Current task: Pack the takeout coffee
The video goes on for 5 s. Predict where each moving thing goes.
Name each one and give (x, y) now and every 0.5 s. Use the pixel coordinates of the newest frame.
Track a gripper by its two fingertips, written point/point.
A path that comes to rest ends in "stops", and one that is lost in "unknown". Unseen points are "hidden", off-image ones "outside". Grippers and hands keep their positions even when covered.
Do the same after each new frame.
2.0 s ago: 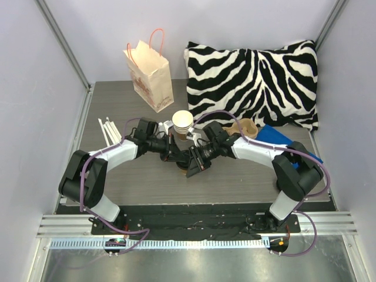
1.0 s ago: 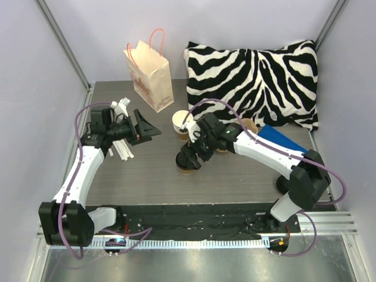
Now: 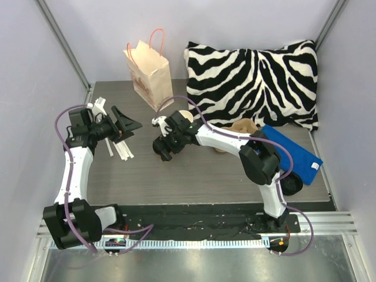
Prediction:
brown coffee cup with black lid: (162, 147) (153, 143) (149, 142) stops
robot's left gripper: (133, 133)/(141, 124) (123, 134)/(130, 125) (122, 131)/(130, 124) (124, 129)/(133, 124) stops
robot's right gripper: (163, 160)/(174, 149) (148, 152)/(160, 141) (168, 128)/(180, 115) (235, 137)/(243, 126) (240, 142)/(243, 135) (240, 140)/(242, 136) (241, 137)/(241, 136) (241, 135)/(241, 135) (241, 135)/(244, 127) (241, 137)/(243, 132) (241, 139)/(243, 134)

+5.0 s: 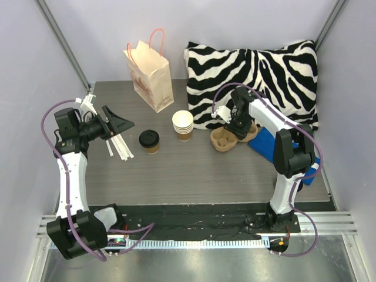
cardboard cup carrier: (234, 135) (234, 133) (234, 124) (218, 130) (180, 173) (164, 178) stops
paper bag with orange handles: (150, 76) (150, 76) (150, 76) (150, 76) (150, 76) (150, 76) (150, 76) (150, 76) (150, 76) (150, 75) (151, 63)
robot's left gripper: (125, 128)/(133, 123) (125, 128)/(133, 123) (125, 128)/(133, 123) (125, 127)/(133, 122) (118, 119)/(126, 112) (117, 124)/(124, 116) (118, 125)/(125, 118) (118, 85)/(134, 76) (132, 73)/(146, 61) (138, 74)/(144, 68) (139, 58)/(140, 58)
robot's right gripper: (241, 139)/(243, 134) (241, 137)/(241, 137) (242, 128)/(242, 128) (228, 131)/(228, 131) (193, 170)/(193, 170) (175, 175)/(175, 175) (177, 176)/(169, 163) (193, 118)/(199, 101) (222, 101)/(237, 91) (233, 93)/(252, 82) (248, 79)/(274, 70)

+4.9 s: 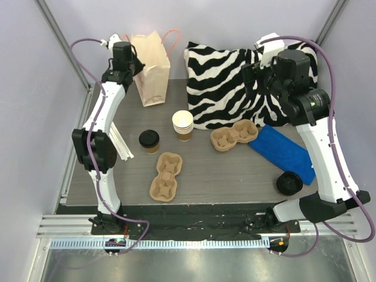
paper bag with orange handles: (151, 69) (170, 79) (203, 134) (211, 150) (211, 153) (213, 156) (228, 157) (226, 158) stops
robot's left gripper: (140, 63)/(140, 63) (147, 45)/(147, 45) (194, 131)/(195, 131) (196, 140)/(196, 140) (194, 142)/(195, 142) (181, 148)/(197, 156) (153, 140)/(169, 156) (165, 143)/(173, 162) (173, 147)/(171, 163) (173, 149)/(171, 162) (172, 153)/(170, 162)
robot's right gripper: (246, 81)/(271, 72) (270, 53)/(303, 44) (262, 69)/(292, 51) (224, 116)/(238, 100) (223, 130)/(230, 120) (232, 125)/(232, 125) (236, 127)/(236, 127) (234, 131)/(234, 131) (233, 131)/(233, 131) stops

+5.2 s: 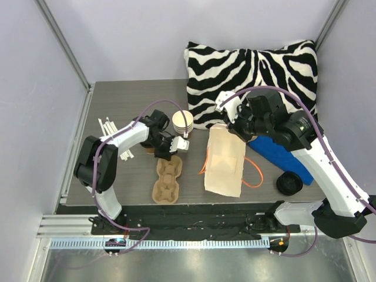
cardboard cup carrier: (167, 179) (167, 159) (171, 124) (194, 132) (217, 161) (219, 155) (218, 156) (214, 160) (215, 155) (212, 155) (210, 156)
paper bag with orange handles: (225, 161) (225, 160) (225, 159) (225, 157) (225, 155) (223, 155) (217, 156) (211, 160) (214, 161) (213, 156) (209, 159)
robot's left gripper: (171, 158)/(171, 160) (162, 144)/(162, 145) (134, 95)/(135, 95) (182, 107)/(182, 107) (206, 152)/(206, 152) (212, 137)/(212, 138) (214, 153)/(214, 153) (214, 156)/(214, 156) (211, 150)/(211, 150) stops
robot's right gripper: (230, 129)/(230, 129) (231, 129)/(231, 129) (230, 128)/(230, 128) (229, 126)/(229, 126) (228, 125)/(228, 125) (227, 126)/(227, 125) (224, 129)/(224, 129) (217, 136)/(217, 136) (219, 133)/(219, 133) (220, 134)/(220, 134) (217, 137)/(217, 137)

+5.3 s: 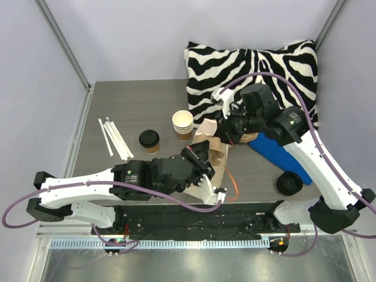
cardboard cup carrier: (209, 156) (209, 160) (206, 163) (201, 167) (198, 170) (198, 171) (196, 172) stops
paper bag with orange handles: (207, 160) (206, 172) (202, 174) (197, 175) (193, 175) (192, 175) (192, 174) stops
robot's left gripper: (208, 144)/(208, 145) (209, 145)/(209, 146) (204, 156)/(203, 157) (201, 163)/(201, 163) (199, 163)/(199, 163) (201, 163)/(201, 163) (203, 162)/(201, 165) (206, 152)/(201, 164) (207, 150)/(202, 162) (205, 150)/(199, 164) (201, 156)/(195, 166)
robot's right gripper: (214, 138)/(214, 138) (209, 140)/(209, 140) (208, 144)/(208, 144) (207, 146)/(207, 146) (205, 148)/(205, 148) (205, 148)/(205, 148) (205, 149)/(205, 148) (205, 150)/(205, 150) (206, 149)/(206, 149) stops

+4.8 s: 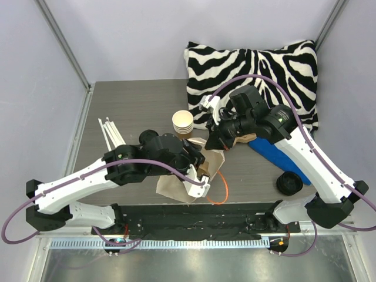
robot's left gripper: (201, 149)/(195, 162) (202, 159)/(195, 171) (202, 160)/(197, 169) (199, 165)/(199, 165) (197, 167)/(197, 167) (196, 168)/(196, 168) (193, 167)/(193, 168) (195, 161)/(190, 172) (198, 157)/(195, 166) (198, 153)/(195, 163) (198, 154)/(194, 169)
robot's right gripper: (206, 147)/(206, 147) (206, 147)/(206, 147) (206, 147)/(206, 147) (206, 147)/(206, 147) (206, 148)/(206, 148) (205, 144)/(205, 144) (206, 145)/(206, 145) (203, 147)/(203, 147) (200, 145)/(200, 145) (200, 144)/(200, 144) (198, 141)/(198, 141)

